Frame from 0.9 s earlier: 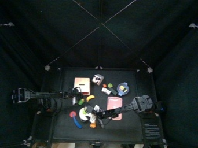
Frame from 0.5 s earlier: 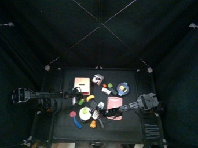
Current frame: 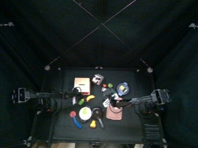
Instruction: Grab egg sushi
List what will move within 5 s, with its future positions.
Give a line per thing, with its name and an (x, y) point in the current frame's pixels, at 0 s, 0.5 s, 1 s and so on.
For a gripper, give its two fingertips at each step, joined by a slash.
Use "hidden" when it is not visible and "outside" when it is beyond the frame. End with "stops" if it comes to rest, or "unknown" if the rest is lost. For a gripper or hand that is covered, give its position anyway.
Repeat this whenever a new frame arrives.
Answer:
right gripper: (104, 107)/(103, 103) (111, 99)/(110, 96) (115, 97)/(113, 94) (119, 95)/(116, 92) (122, 93)/(119, 90) (122, 93)/(119, 90) (122, 93)/(119, 90) (123, 93)/(120, 90) (125, 95)/(123, 92) stops

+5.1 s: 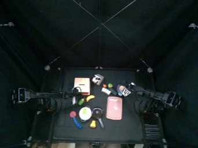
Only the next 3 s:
right gripper: (125, 96)/(122, 93) (124, 95)/(122, 92) (124, 95)/(121, 91) (122, 92)/(119, 90) stops

